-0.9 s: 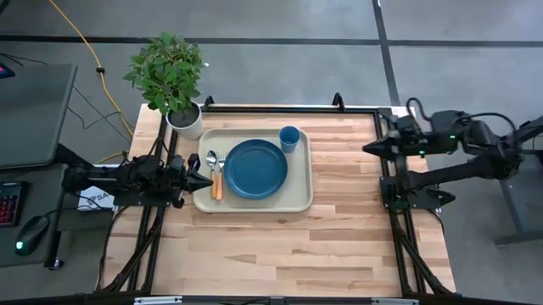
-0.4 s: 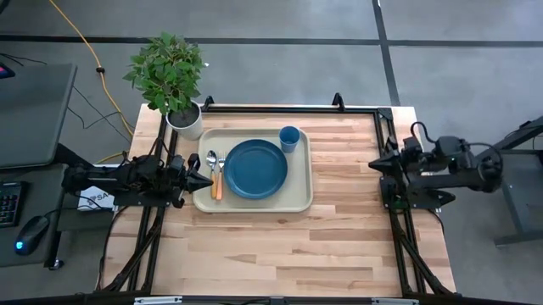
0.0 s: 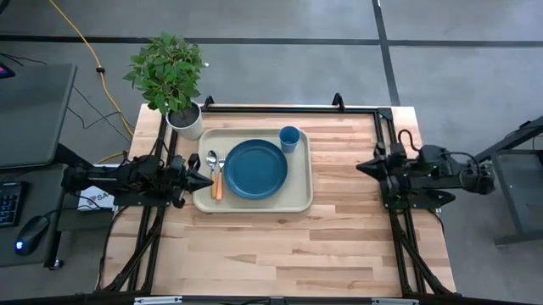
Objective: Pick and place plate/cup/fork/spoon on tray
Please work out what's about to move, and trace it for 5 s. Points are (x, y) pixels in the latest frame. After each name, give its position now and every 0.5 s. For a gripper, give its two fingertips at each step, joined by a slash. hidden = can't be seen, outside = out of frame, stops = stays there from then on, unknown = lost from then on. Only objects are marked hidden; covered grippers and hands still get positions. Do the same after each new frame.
robot's right gripper: (357, 167)/(357, 167) (342, 167)/(342, 167) stops

